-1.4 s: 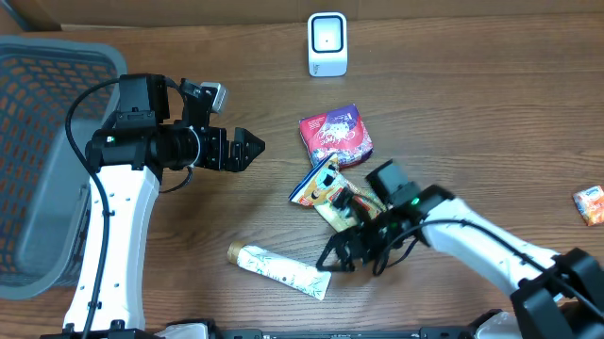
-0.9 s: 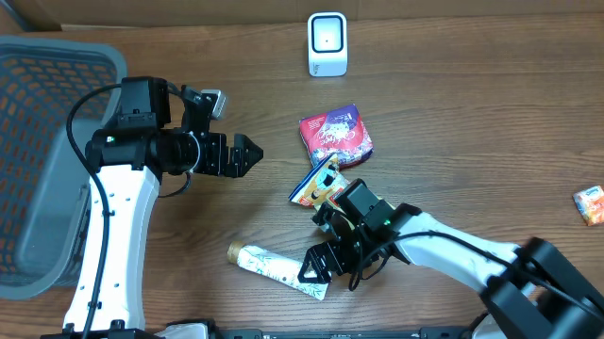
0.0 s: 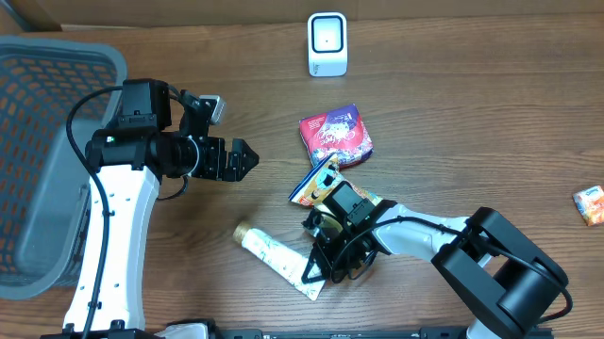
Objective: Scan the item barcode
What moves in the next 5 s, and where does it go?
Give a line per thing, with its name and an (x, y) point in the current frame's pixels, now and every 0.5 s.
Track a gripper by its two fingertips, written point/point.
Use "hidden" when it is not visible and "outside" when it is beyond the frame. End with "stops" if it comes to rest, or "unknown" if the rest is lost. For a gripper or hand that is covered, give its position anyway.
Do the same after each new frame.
white tube with gold cap: (280, 261) (308, 225) (335, 188) (349, 164) (343, 156) (337, 148) (321, 163) (305, 179) (293, 191) stops
cream snack bag with blue edges: (343, 202) (351, 201) (359, 200) (364, 201) (365, 205) (366, 209) (360, 229) (353, 249) (348, 265) stops
robot's left gripper: (212, 156)/(253, 159) (209, 155)/(251, 159) (208, 149)/(250, 154) (206, 135)/(249, 141) (205, 124)/(248, 132) (204, 122)/(248, 130) (205, 123)/(248, 131) (205, 124)/(248, 131) (205, 127)/(248, 134) (204, 127)/(247, 134) (198, 129)/(243, 134)
robot's right gripper: (307, 282)/(308, 282) (322, 268)/(322, 268) (379, 211)/(380, 211) (399, 178)/(399, 178) (379, 145)/(380, 144) (363, 174)/(364, 171) (345, 211)/(351, 180) (316, 261)/(339, 228) (316, 255)/(351, 225) (290, 188)/(290, 188) (279, 174)/(279, 174)

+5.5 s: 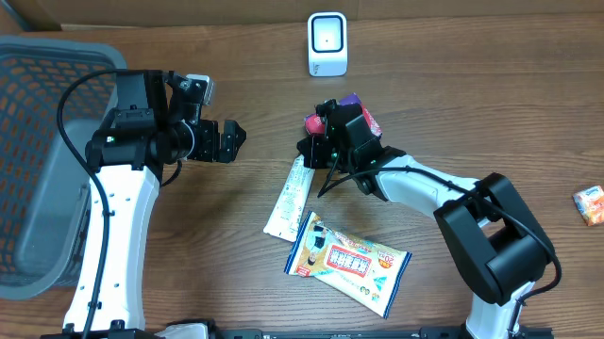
robot's left gripper: (195, 130)/(240, 135) (191, 133)/(237, 137) (189, 134)/(235, 139) (189, 135)/(235, 139) (189, 135)/(235, 139) (189, 137)/(235, 141) (189, 139)/(235, 143) (186, 141)/(233, 145) (186, 142)/(233, 146) (186, 144)/(233, 148) (184, 140)/(231, 143)
robot's right gripper: (299, 145)/(299, 145) (295, 147)/(295, 147) (297, 152)/(297, 152) (300, 153)/(300, 153) (304, 162)/(304, 162) (307, 172)/(307, 172) (301, 176)/(301, 176) (300, 177)/(300, 177) (298, 177)/(298, 177) (294, 178)/(294, 178) (300, 161)/(330, 164)

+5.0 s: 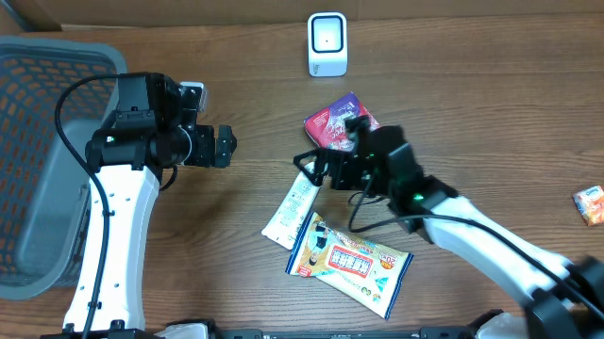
white tube with gold cap: (294, 202) (294, 202) (294, 202) (290, 200) (284, 197) (290, 206) (299, 195) (308, 183) (318, 149) (342, 80) (362, 16)
cream snack bag with blue edges: (350, 265) (350, 265) (350, 265) (350, 265) (349, 266) (350, 266) (357, 268) (363, 269) stops
robot's left gripper: (184, 140)/(231, 143) (184, 141)/(231, 142) (183, 145)/(230, 144) (181, 146)/(228, 144) (175, 150)/(223, 148) stops
robot's right gripper: (300, 161)/(330, 164) (314, 191)/(347, 195) (296, 203)/(328, 208) (283, 195)/(307, 202) (291, 198)/(292, 198) (295, 206)/(296, 206) (311, 180)/(311, 180) (318, 181)/(318, 181) (322, 159)/(322, 159) (362, 74)/(362, 74) (367, 29)/(367, 29)

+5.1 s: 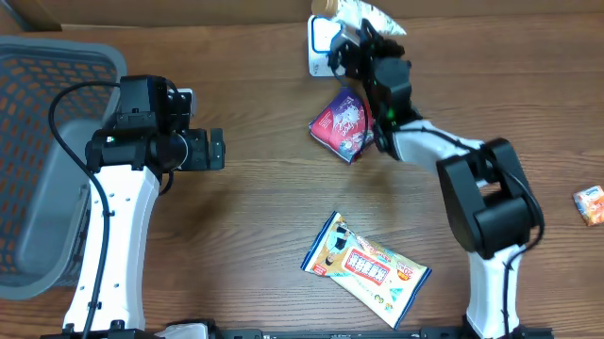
white tube with gold cap: (359, 13) (364, 1) (351, 24) (349, 23) (426, 9) (522, 31) (592, 127) hidden hidden hidden hidden
robot's right gripper: (365, 18)/(365, 18) (363, 5)/(363, 5) (356, 28)/(356, 28) (354, 26)/(354, 26) (385, 0)/(385, 0) (541, 25)/(541, 25) (585, 151)/(585, 151) outside outside (564, 16)/outside (431, 97)/(466, 111)

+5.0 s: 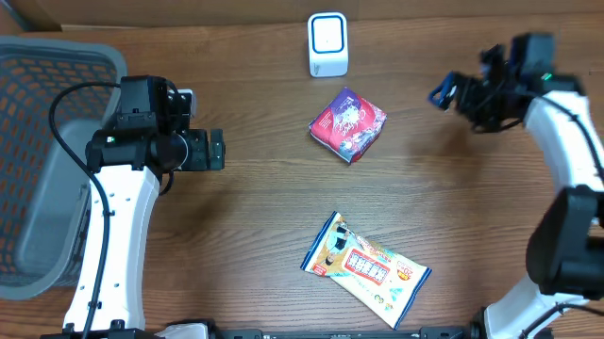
pink and purple pack: (347, 125) (347, 127) (347, 129) (346, 131) (382, 105) (387, 121) (365, 150) (306, 203) (296, 202) stops
robot's right gripper: (431, 97)/(466, 111) (371, 111)/(397, 118) (363, 122)/(380, 126) (367, 140)/(368, 140) (417, 107)/(418, 107) (408, 151)/(409, 150) (370, 166)/(371, 163) (306, 239)/(314, 213) (303, 202)/(346, 179) (313, 181)/(356, 173) (325, 195)/(354, 193)

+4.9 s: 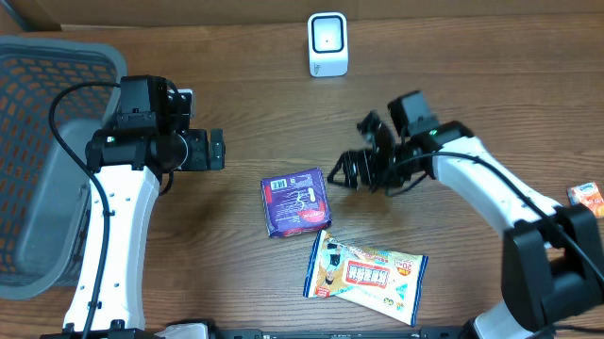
pink and purple pack: (296, 202) (291, 206) (285, 210) (308, 155) (374, 11) (360, 70) (349, 47) (358, 12) (353, 11) (343, 12) (343, 10)
robot's right gripper: (329, 185)/(359, 184) (305, 200)/(330, 199) (298, 214)/(298, 214) (322, 196)/(323, 196) (393, 30)/(394, 29) (381, 96)/(382, 95) (370, 75)/(371, 75) (377, 7)/(377, 7) (361, 29)/(361, 29) (357, 6)/(357, 5) (352, 11)/(352, 11)

